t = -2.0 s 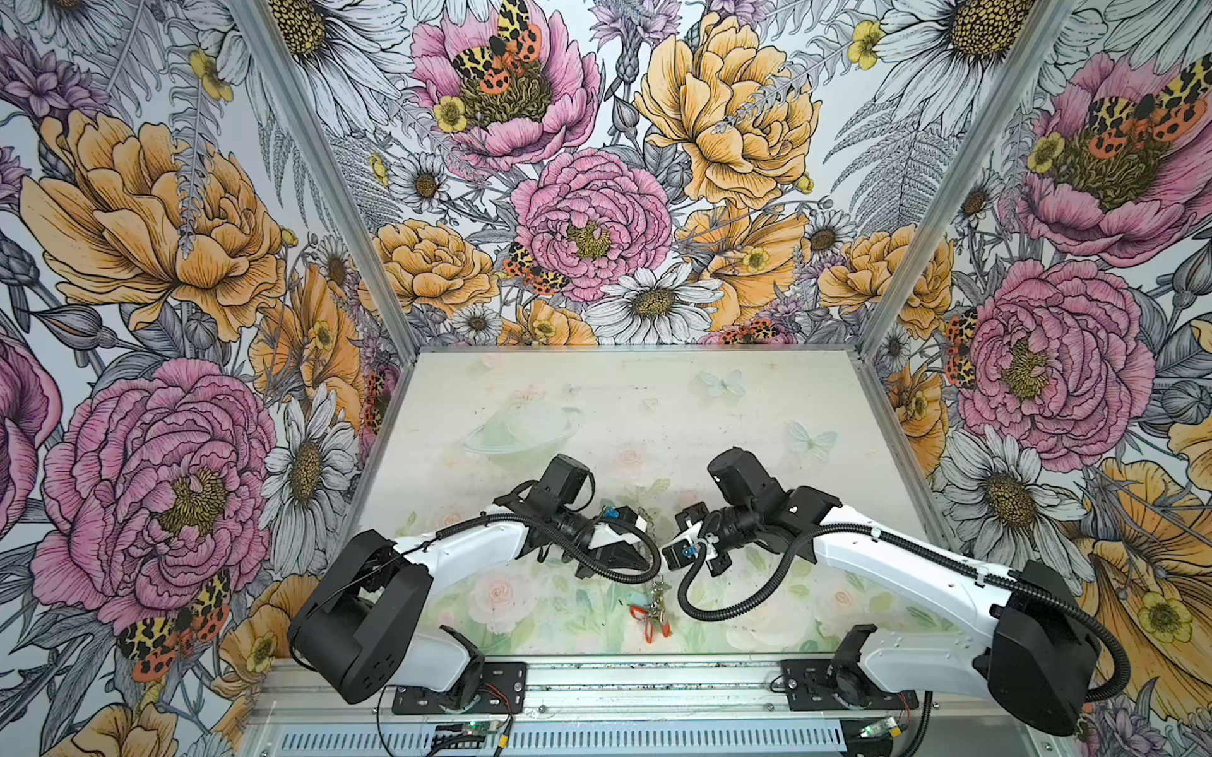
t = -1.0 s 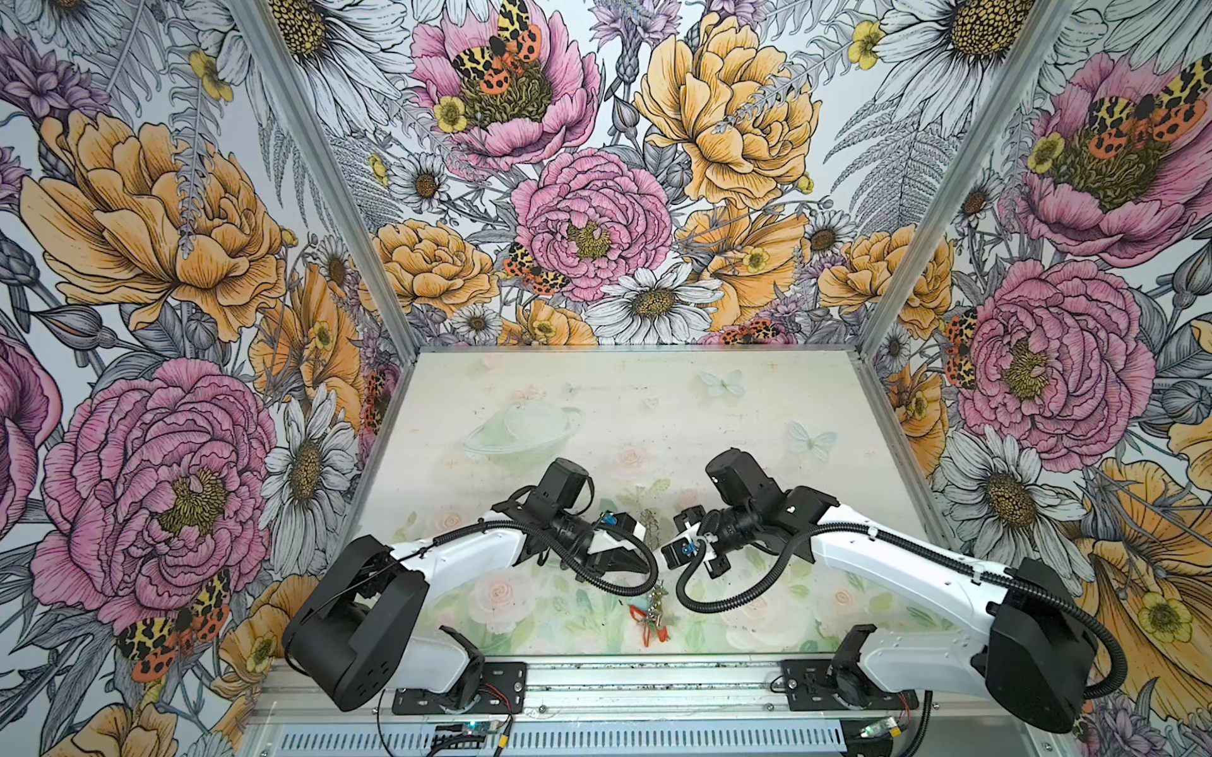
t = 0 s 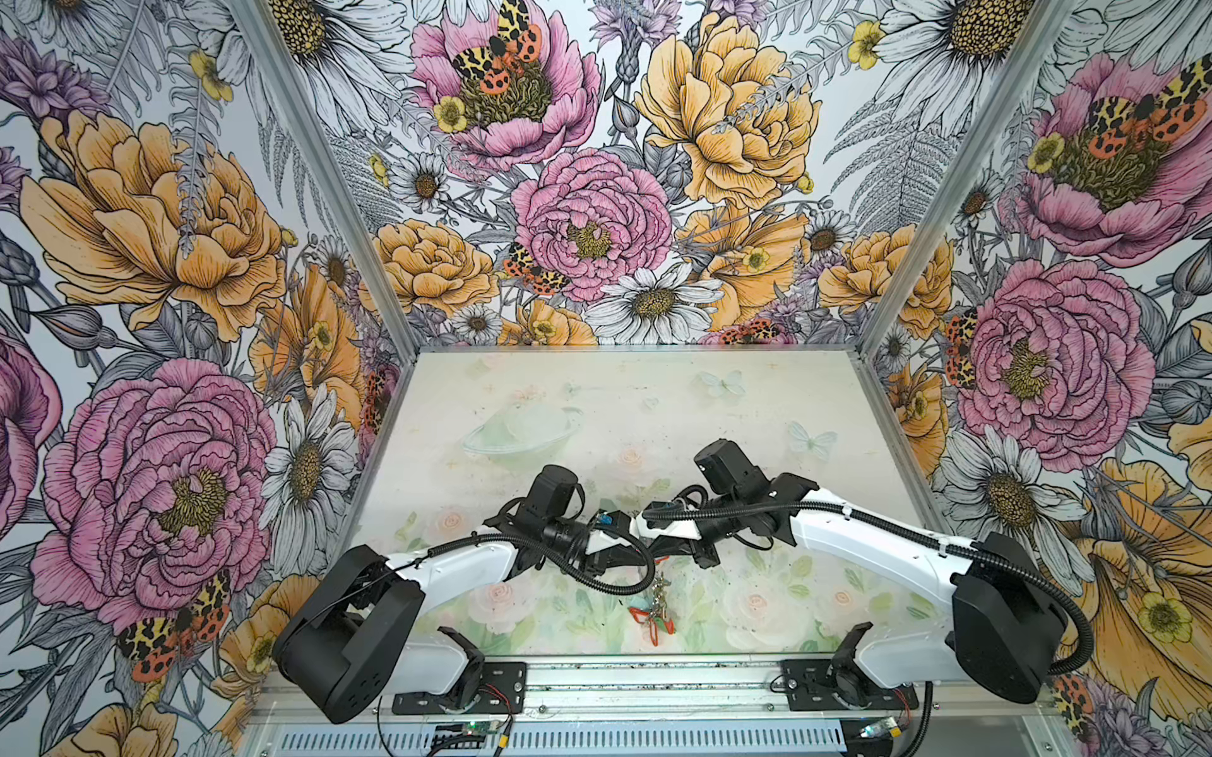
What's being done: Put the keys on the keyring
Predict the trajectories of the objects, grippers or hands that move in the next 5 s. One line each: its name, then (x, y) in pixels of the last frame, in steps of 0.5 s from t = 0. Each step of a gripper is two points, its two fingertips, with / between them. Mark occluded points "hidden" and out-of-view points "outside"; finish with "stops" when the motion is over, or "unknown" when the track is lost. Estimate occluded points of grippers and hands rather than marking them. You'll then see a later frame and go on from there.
metal keyring holder with tagged keys: (650, 570) (650, 562) (649, 553) (647, 543) (646, 534) (646, 536) (646, 537) (646, 537) (663, 536) (650, 543) (650, 547)
robot's left gripper: (647, 563)/(647, 563) (646, 553)/(646, 553) (647, 548)/(647, 548) (646, 538)/(646, 538) (646, 533)/(646, 533) (645, 532)/(645, 532) (645, 533)/(645, 533) (644, 530)/(645, 533) (641, 517)/(646, 524) (624, 524)/(633, 526) (637, 533)/(648, 537)
robot's right gripper: (647, 556)/(647, 555) (647, 547)/(647, 546) (646, 542)/(646, 528) (648, 520)/(650, 506) (653, 530)/(655, 517) (652, 533)/(654, 521) (649, 536)/(650, 532) (652, 528)/(652, 528) (663, 530)/(663, 530) (653, 543)/(653, 542) (651, 546)/(651, 546)

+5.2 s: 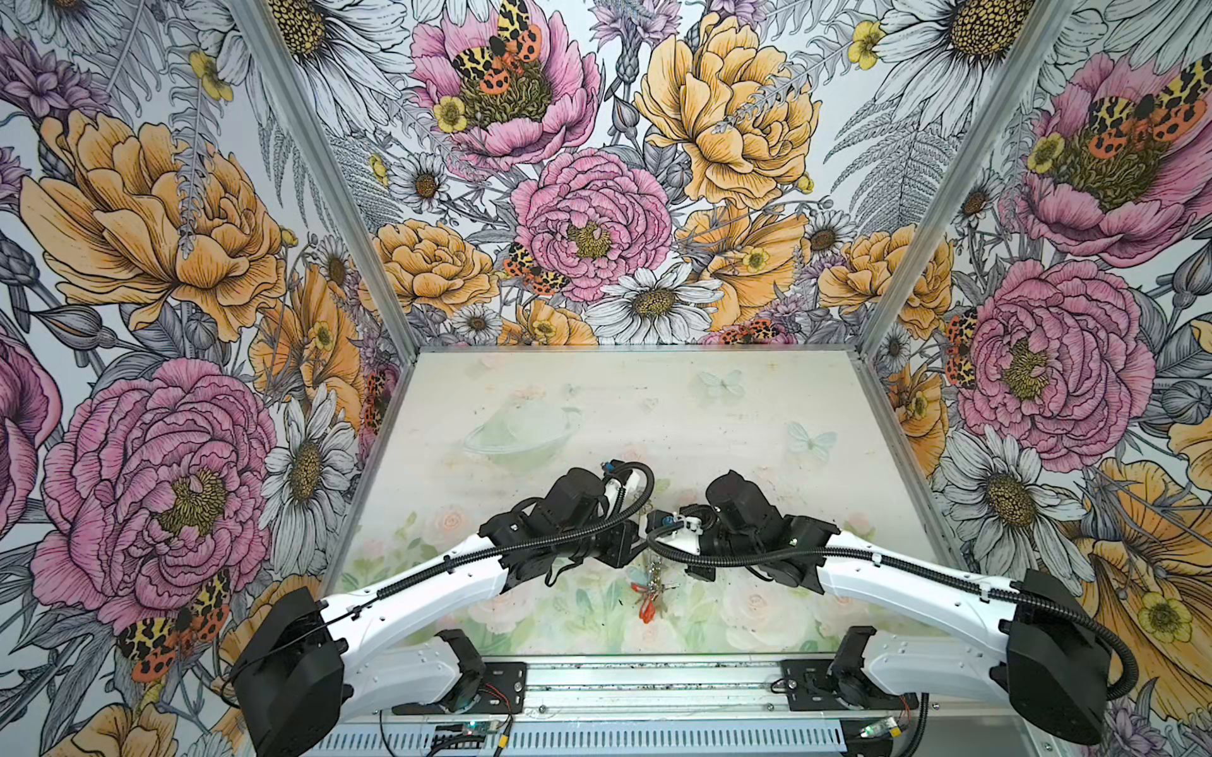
metal keyring holder with tagged keys: (650, 549) (650, 549) (651, 552) (654, 554) (652, 530) (660, 509) (655, 540) (653, 543) stops
robot's right gripper: (651, 546)/(651, 546) (651, 547)/(651, 546) (651, 547)/(651, 546) (656, 541)/(656, 541) (658, 521)/(658, 521) (661, 505)/(661, 505) (660, 534)/(660, 534) (656, 539)/(656, 539) stops

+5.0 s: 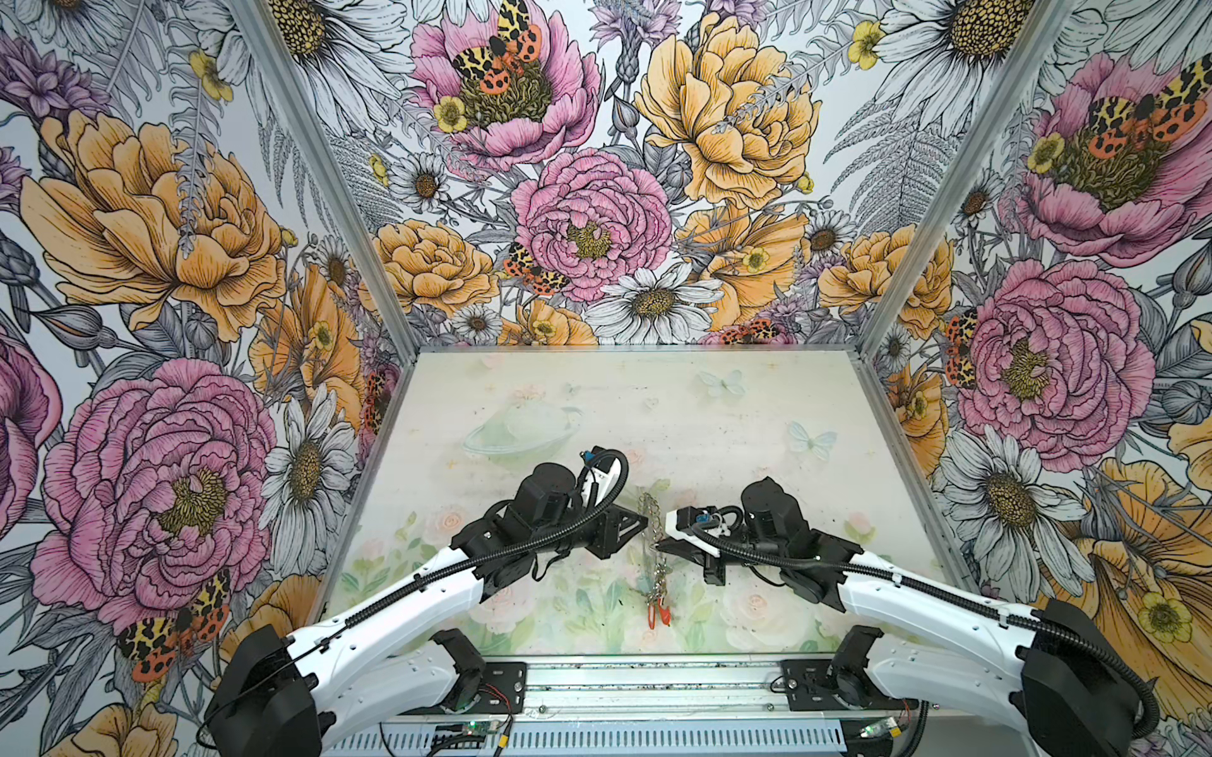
robot's left gripper: (637, 518)/(646, 523) (631, 537)/(641, 538) (640, 541)/(646, 541) (643, 546)/(649, 546) (646, 548)/(649, 548) stops

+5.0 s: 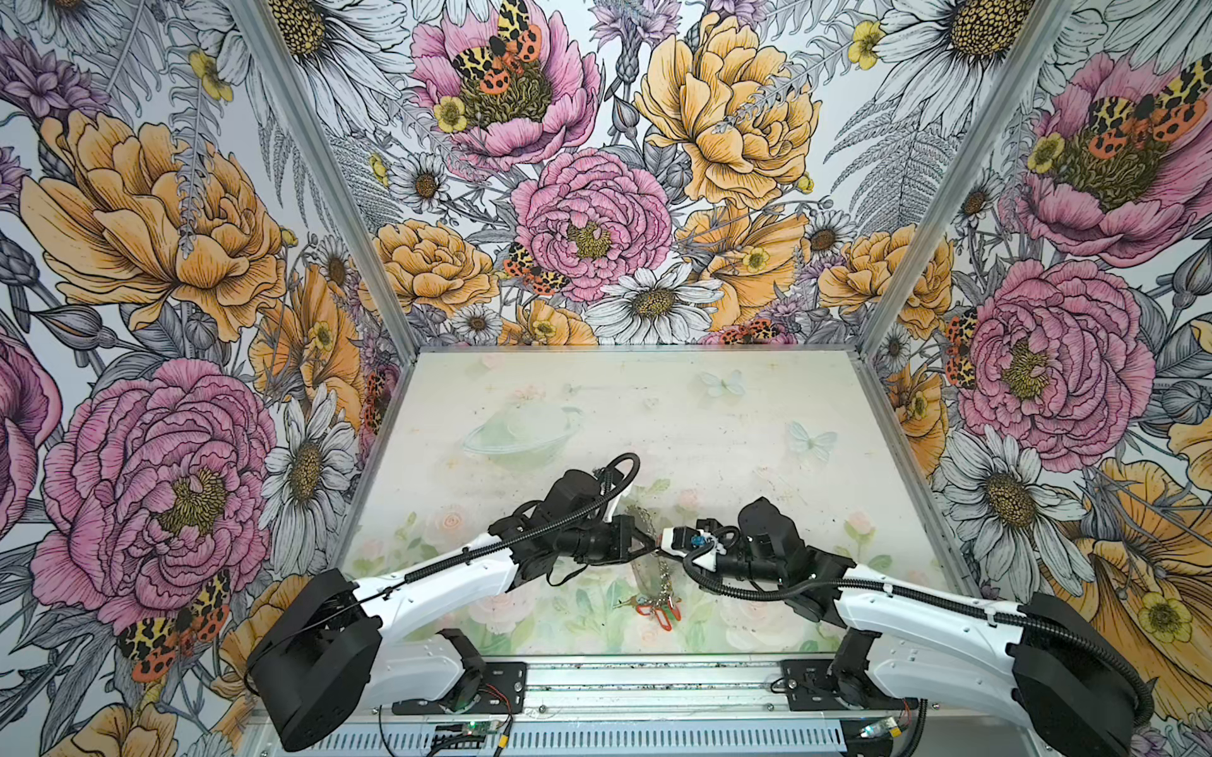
metal keyring holder with tagged keys: (650, 562) (658, 539) (657, 544) (655, 549) (654, 551) (652, 549) (648, 545) (654, 537) stops
robot's left gripper: (655, 548)/(655, 548) (644, 542)/(644, 542) (635, 539)/(643, 538) (648, 539)/(656, 538) (654, 539)/(655, 539) (647, 540)/(647, 540) (634, 535)/(634, 535) (617, 555)/(622, 551) (619, 526)/(627, 524) (634, 538)/(638, 538) (640, 532)/(642, 535)
robot's right gripper: (659, 549)/(659, 549) (662, 536)/(662, 536) (659, 541)/(659, 541) (658, 544)/(658, 544) (658, 545)/(658, 545) (656, 543)/(656, 543) (652, 536)/(652, 536) (657, 524)/(657, 524) (653, 537)/(653, 537) (659, 528)/(659, 528) (655, 526)/(655, 526)

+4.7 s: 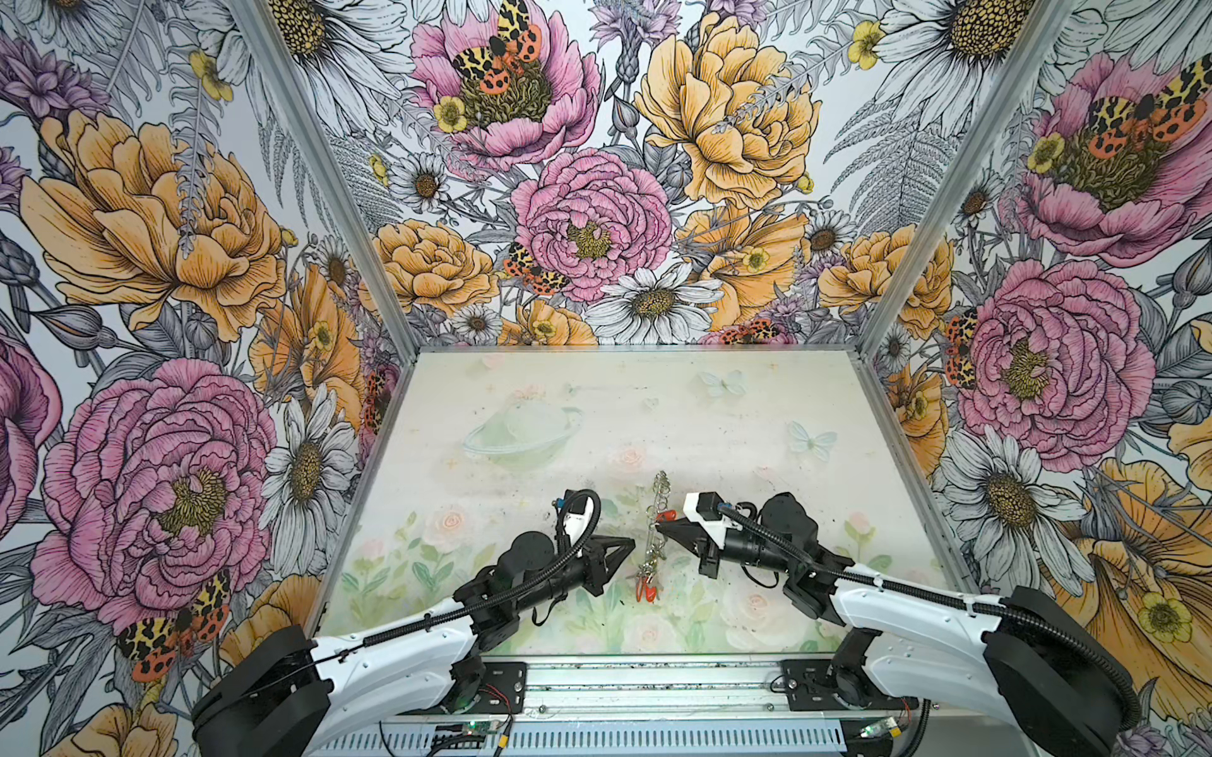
metal keyring holder with tagged keys: (655, 532) (652, 537) (648, 542) (648, 547) (648, 555) (648, 568) (647, 578) (646, 576) (641, 569) stops
robot's left gripper: (632, 543)/(634, 544) (644, 535)/(646, 537) (647, 541)/(649, 544) (650, 545)/(652, 549) (651, 551)/(651, 551) (650, 562)/(650, 562) (648, 575)/(648, 575) (642, 571)/(642, 571) (638, 565)/(638, 565) (628, 543)/(635, 552) (615, 546)/(623, 546)
robot's right gripper: (657, 526)/(658, 526) (654, 527)/(654, 527) (654, 534)/(654, 534) (652, 541)/(652, 541) (653, 546)/(653, 546) (652, 558)/(652, 556) (649, 570)/(649, 570) (644, 568)/(644, 565) stops

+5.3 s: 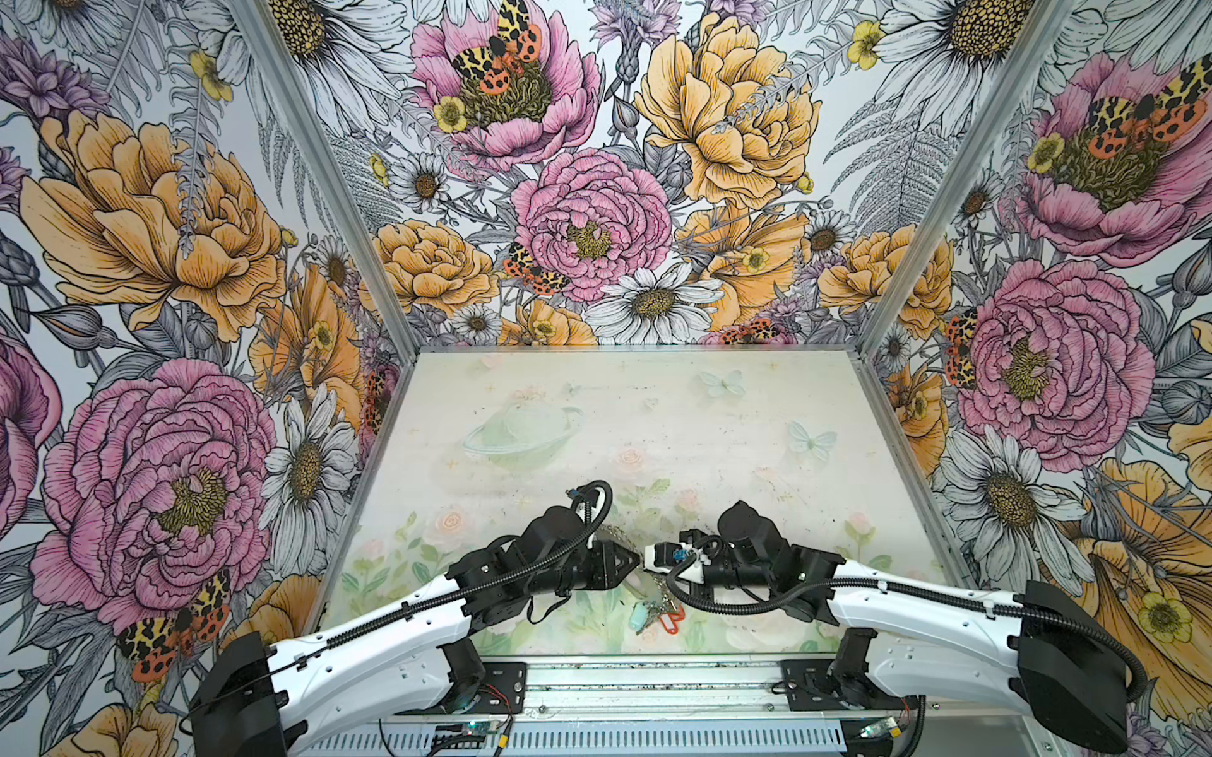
metal keyring holder with tagged keys: (636, 573) (638, 575) (639, 575) (640, 573) (641, 562) (643, 550) (643, 541) (640, 538) (637, 535) (633, 539) (631, 547)
key with red tag: hidden hidden hidden hidden hidden hidden (646, 526) (645, 532) (644, 539) (642, 549) (638, 564)
robot's left gripper: (629, 560)/(638, 559) (633, 562)/(639, 561) (638, 560)/(644, 560) (643, 558)/(643, 558) (636, 549)/(636, 549) (635, 541)/(635, 541) (638, 536)/(638, 536) (635, 545)/(639, 544) (625, 530)/(630, 533) (631, 542)/(633, 546) (633, 552)/(635, 557)
robot's right gripper: (645, 569)/(645, 569) (645, 570)/(645, 570) (645, 570)/(645, 570) (647, 566)/(647, 566) (649, 557)/(649, 557) (650, 546)/(650, 545) (650, 531)/(650, 531) (650, 506)/(651, 506) (648, 521)/(648, 521) (644, 536)/(644, 536) (638, 544)/(638, 544)

